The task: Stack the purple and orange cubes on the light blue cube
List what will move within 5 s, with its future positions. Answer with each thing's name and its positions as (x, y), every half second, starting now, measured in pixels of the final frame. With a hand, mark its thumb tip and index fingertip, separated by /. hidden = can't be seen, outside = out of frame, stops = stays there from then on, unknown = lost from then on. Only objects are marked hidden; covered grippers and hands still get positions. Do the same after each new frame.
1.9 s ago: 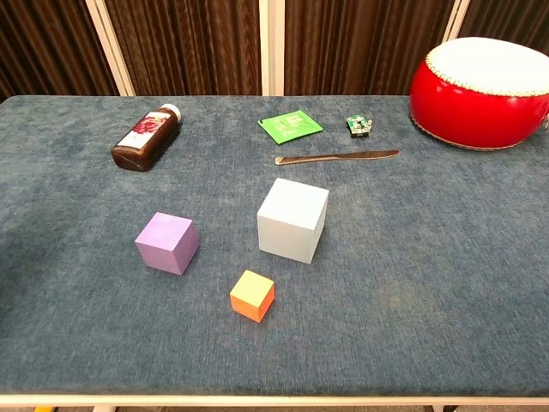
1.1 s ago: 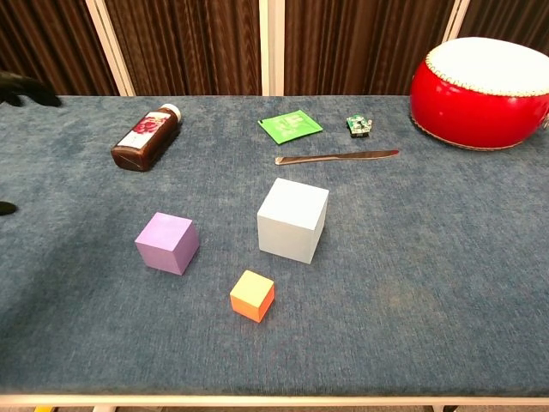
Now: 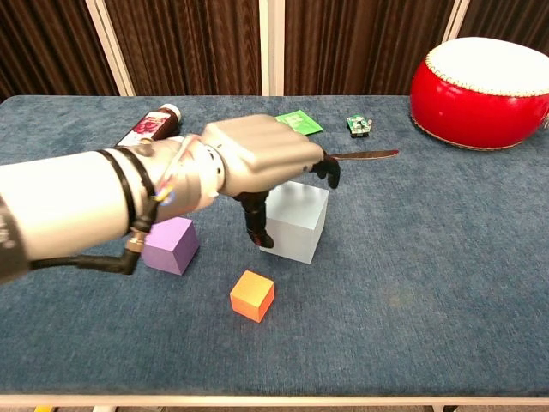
light blue cube: (293, 220) (293, 220) (291, 220) (250, 163) (220, 161) (224, 156) (222, 163) stops
five-fingered robot hand: (270, 245)/(333, 185) (273, 242)/(330, 188) (267, 237)/(313, 186) (233, 179)/(263, 128) (208, 178)/(232, 126) (211, 171)/(235, 122) (200, 165)/(226, 113) (137, 159)/(170, 108) (97, 192)/(138, 142) (123, 248)/(169, 200) (141, 253)/(184, 209)

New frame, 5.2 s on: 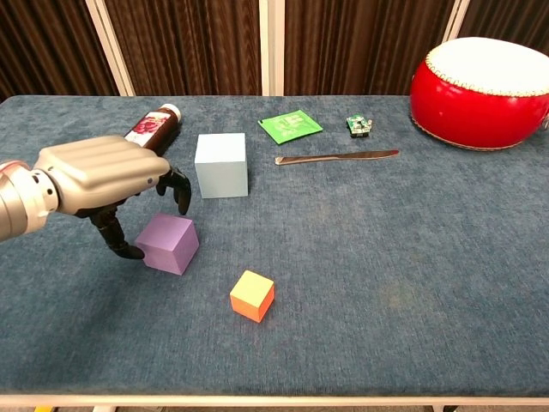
purple cube: (167, 243) (167, 243) (164, 242) (112, 188) (131, 125) (193, 127) (212, 129) (220, 127) (216, 129) stops
five-fingered robot hand: (141, 256)/(183, 212) (146, 263)/(186, 217) (147, 257)/(181, 216) (95, 201)/(128, 158) (117, 135)/(143, 95) (184, 135)/(203, 100) (204, 137)/(222, 103) (214, 133)/(232, 102) (208, 135)/(226, 103) (214, 141)/(231, 109) (206, 130)/(235, 83)

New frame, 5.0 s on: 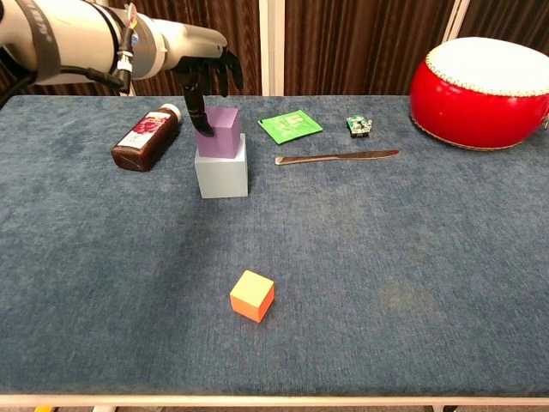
five-fingered robot hand: (211, 133)/(239, 87) (135, 87)/(168, 34) (57, 196)/(116, 136) (137, 286)/(200, 233) (184, 301)/(243, 255) (202, 311)/(257, 269) (216, 302)/(266, 261) (215, 293)/(265, 251) (229, 308)/(281, 268) (228, 309)/(274, 273) (227, 309)/(261, 279)

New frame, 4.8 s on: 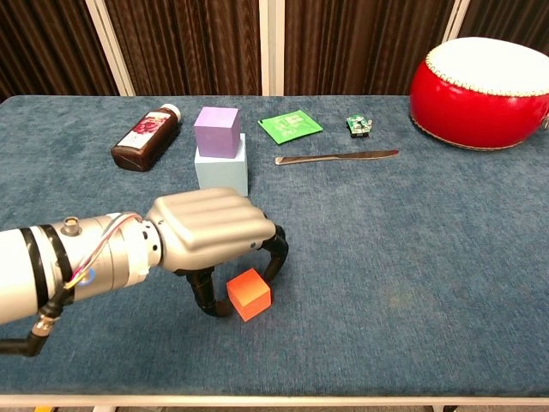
orange cube: (249, 294) (237, 289) (130, 164) (149, 97) (181, 66) (210, 80) (213, 96) (214, 101) stops
five-fingered robot hand: (229, 312)/(266, 280) (223, 304)/(252, 278) (117, 177)/(148, 151) (139, 110)/(164, 79) (172, 78)/(191, 45) (206, 91)/(218, 61) (211, 105)/(220, 77) (212, 110)/(220, 83) (212, 111)/(220, 83) (214, 113)/(224, 82) (212, 106)/(235, 56)

